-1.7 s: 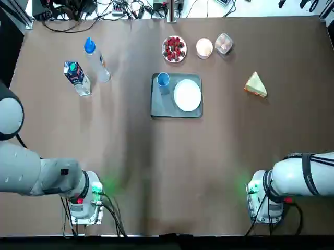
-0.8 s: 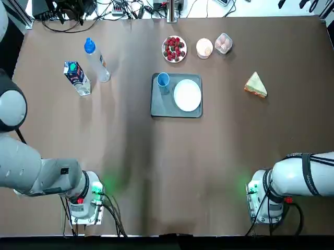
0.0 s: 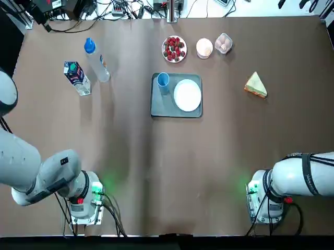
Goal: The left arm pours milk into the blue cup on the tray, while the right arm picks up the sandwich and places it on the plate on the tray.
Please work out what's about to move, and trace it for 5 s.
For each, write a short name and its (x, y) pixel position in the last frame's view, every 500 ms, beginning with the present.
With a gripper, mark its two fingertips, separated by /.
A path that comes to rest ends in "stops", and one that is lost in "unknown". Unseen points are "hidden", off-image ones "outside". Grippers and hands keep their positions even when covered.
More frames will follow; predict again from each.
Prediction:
blue and white milk carton: (77, 78) (77, 78) (77, 78) (77, 78) (77, 78) (77, 78) (78, 77) (78, 77) (78, 77) (79, 76) (76, 64)
left gripper: (50, 31)/(53, 19) (49, 53)/(52, 40) (48, 72)/(51, 59) (50, 70)/(53, 55) (61, 86)/(64, 70) (68, 93)/(70, 76) (72, 90)/(71, 74) (75, 89)/(74, 74) (79, 88)/(78, 73) (82, 85)/(82, 72) (79, 73)/(79, 60)
right gripper: (280, 8)/(301, 8) (279, 8)/(301, 8) (278, 11)/(299, 11) (268, 27)/(287, 27) (257, 49)/(274, 48) (262, 60)/(274, 61) (259, 69)/(269, 71) (259, 72)/(268, 74) (258, 75)/(267, 77) (257, 79)/(264, 80) (256, 82)/(262, 83)

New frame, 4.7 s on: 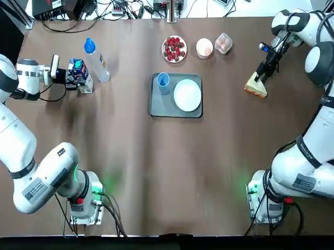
blue and white milk carton: (80, 76) (72, 54) (63, 33) (69, 17) (109, 28) (133, 47) (145, 61) (147, 64) (147, 65) (147, 64) (142, 59)
triangular sandwich: (256, 86) (255, 86) (255, 86) (253, 82) (236, 73) (213, 74) (194, 72) (189, 84) (187, 89) stops
left gripper: (84, 84)/(83, 71) (75, 63)/(75, 49) (65, 41)/(67, 27) (67, 25)/(72, 11) (104, 36)/(105, 21) (130, 54)/(131, 40) (142, 68)/(145, 55) (144, 70)/(147, 57) (145, 71)/(147, 58) (145, 71)/(147, 58) (140, 66)/(142, 53)
right gripper: (256, 81)/(263, 82) (255, 83)/(262, 83) (255, 84)/(260, 83) (254, 82)/(258, 80) (236, 73)/(241, 70) (214, 73)/(219, 70) (195, 71)/(199, 69) (190, 83)/(195, 82) (188, 87)/(194, 86) (188, 83)/(197, 86) (207, 55)/(219, 60)

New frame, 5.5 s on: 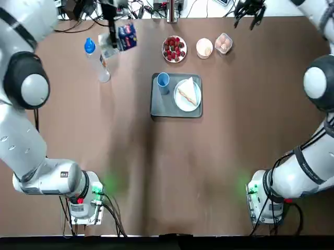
blue and white milk carton: (118, 40) (80, 35) (75, 46) (72, 58) (70, 68) (71, 72) (72, 75) stops
left gripper: (115, 48)/(115, 33) (79, 42)/(83, 28) (75, 54)/(78, 40) (73, 66)/(76, 53) (73, 77)/(74, 64) (74, 81)/(74, 69) (75, 85)/(74, 71) (72, 87)/(72, 71) (61, 84)/(60, 65) (40, 63)/(41, 45) (41, 31)/(45, 15)
right gripper: (235, 28)/(251, 30) (256, 14)/(274, 15) (262, 10)/(282, 11) (268, 7)/(288, 7) (272, 6)/(293, 6) (273, 11)/(294, 11) (274, 11)/(295, 12) (278, 7)/(299, 9) (277, 9)/(298, 10) (276, 10)/(297, 12) (273, 11)/(294, 12)

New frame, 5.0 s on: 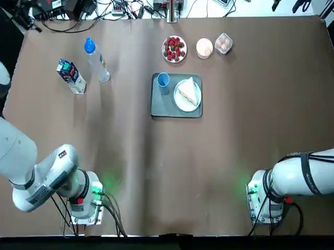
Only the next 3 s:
left gripper: (41, 31)/(45, 15) (78, 26)/(83, 12) (101, 28)/(101, 11) (106, 22)/(107, 9) (100, 21)/(102, 9) (93, 20)/(96, 9) (86, 20)/(89, 9)

